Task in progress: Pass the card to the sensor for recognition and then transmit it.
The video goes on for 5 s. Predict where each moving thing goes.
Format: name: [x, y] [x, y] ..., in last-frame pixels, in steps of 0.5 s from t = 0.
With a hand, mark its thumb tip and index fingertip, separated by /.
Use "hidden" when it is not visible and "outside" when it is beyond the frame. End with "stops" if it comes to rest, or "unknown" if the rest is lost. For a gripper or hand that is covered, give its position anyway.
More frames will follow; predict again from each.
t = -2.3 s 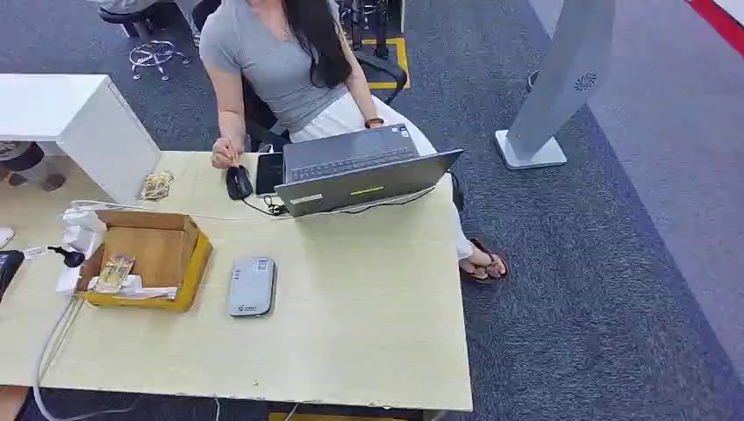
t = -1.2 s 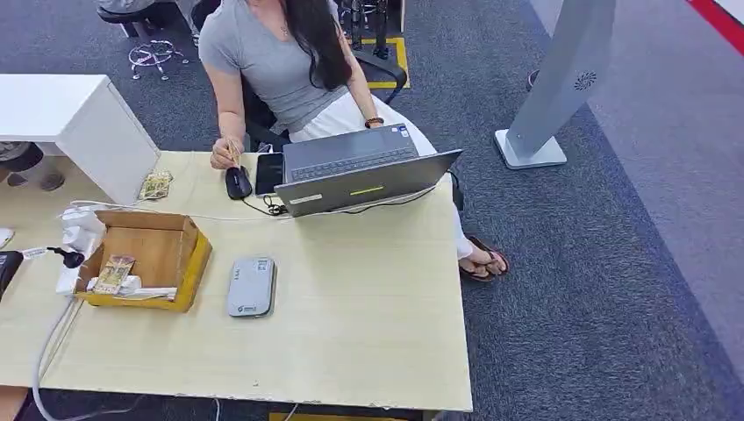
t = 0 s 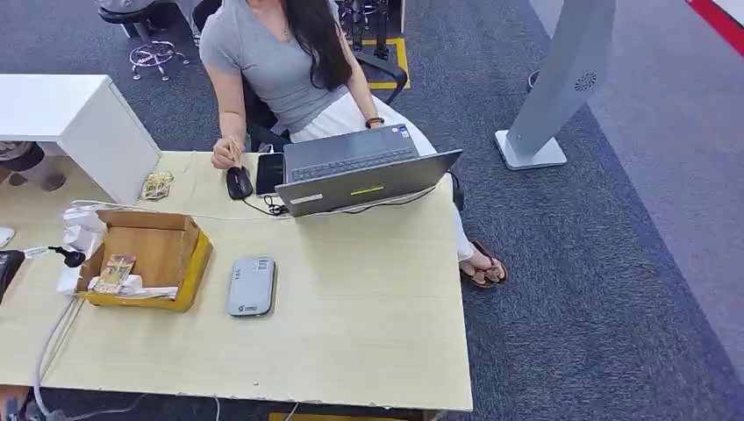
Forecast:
yellow printed card: [234, 153] [192, 158] [156, 173] [171, 175] [189, 172] hidden hidden [133, 123] [153, 147] [209, 205] [226, 224]
robot hand: [58, 413]/[33, 404] [84, 314]/[45, 285] [138, 234]/[81, 201] [176, 194]/[104, 147] [169, 173]/[112, 118] [144, 152]/[113, 100] [132, 135]/[116, 108] [124, 125]/[116, 113] [146, 149]/[137, 136] [203, 207]/[195, 195] [221, 228]/[213, 215]
human hand on the left: [236, 153]/[231, 162] [196, 157]/[194, 165] [158, 164]/[163, 175] [171, 166]/[175, 177] [184, 157]/[183, 169] [169, 138]/[168, 152] [151, 125]/[149, 138] [147, 146]/[148, 158] [167, 193]/[169, 201] [195, 201]/[189, 205] [206, 206]/[195, 211]

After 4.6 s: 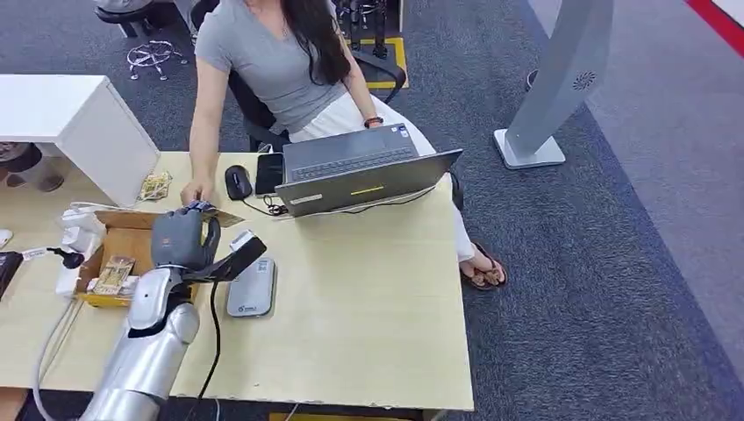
yellow printed card: [220, 216] [228, 226] [241, 247] [241, 243] [238, 241] [216, 186] [173, 140] [156, 127] [180, 163] [203, 199] [213, 213]
robot hand: [214, 219]/[207, 207] [223, 230]/[215, 217] [237, 249]/[232, 235] [239, 247]/[234, 234] [238, 247]/[234, 233] [208, 188]/[202, 176] [167, 145]/[159, 131] [150, 137]/[138, 115] [171, 183]/[148, 144] [193, 229]/[159, 172] [194, 276]/[162, 211]
human hand on the left: [201, 202]/[193, 206] [207, 207]/[195, 212] [208, 208]/[198, 212] [208, 208]/[198, 212] [209, 207]/[199, 212] [209, 206]/[199, 210] [178, 152]/[173, 161] [166, 130]/[162, 141] [181, 155]/[176, 164] [197, 180]/[190, 187] [205, 190]/[198, 197]

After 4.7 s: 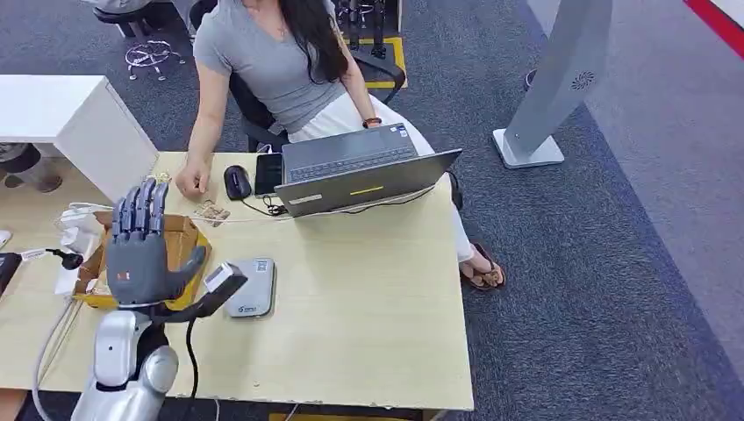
yellow printed card: [114, 273] [114, 273] [114, 273] [114, 273] [114, 273] [114, 273] [114, 273] [114, 273] [117, 273] [141, 283] [142, 238]
robot hand: [201, 248]/[163, 184] [190, 295]/[162, 230] [179, 342]/[162, 276] [168, 341]/[149, 275] [158, 327]/[134, 262] [148, 314]/[119, 250] [145, 312]/[114, 249] [151, 313]/[121, 252] [148, 300]/[133, 268] [136, 288]/[133, 277] [135, 242]/[129, 231]

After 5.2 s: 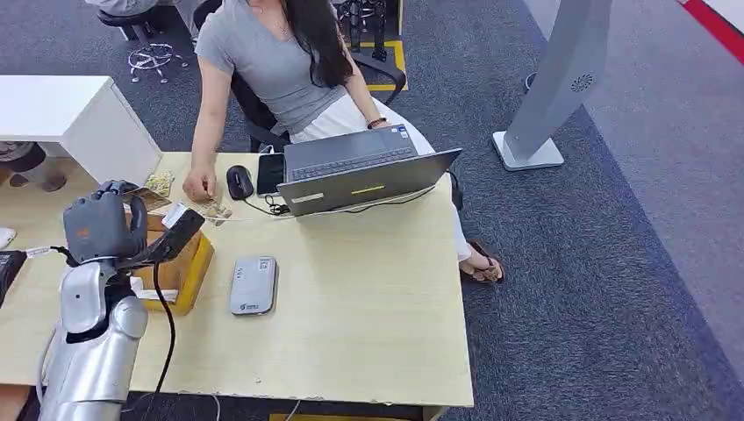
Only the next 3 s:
yellow printed card: [143, 195] [131, 145] [142, 91] [176, 148] [209, 206] [213, 207] [216, 209]
robot hand: [135, 199]/[127, 186] [120, 147]/[114, 134] [135, 93]/[127, 74] [164, 162]/[131, 113] [193, 230]/[136, 152] outside outside
human hand on the left: [212, 193]/[206, 199] [156, 147]/[152, 170] [149, 102]/[144, 113] [170, 148]/[164, 157] [192, 193]/[184, 201] [203, 194]/[196, 202] [214, 194]/[208, 202]

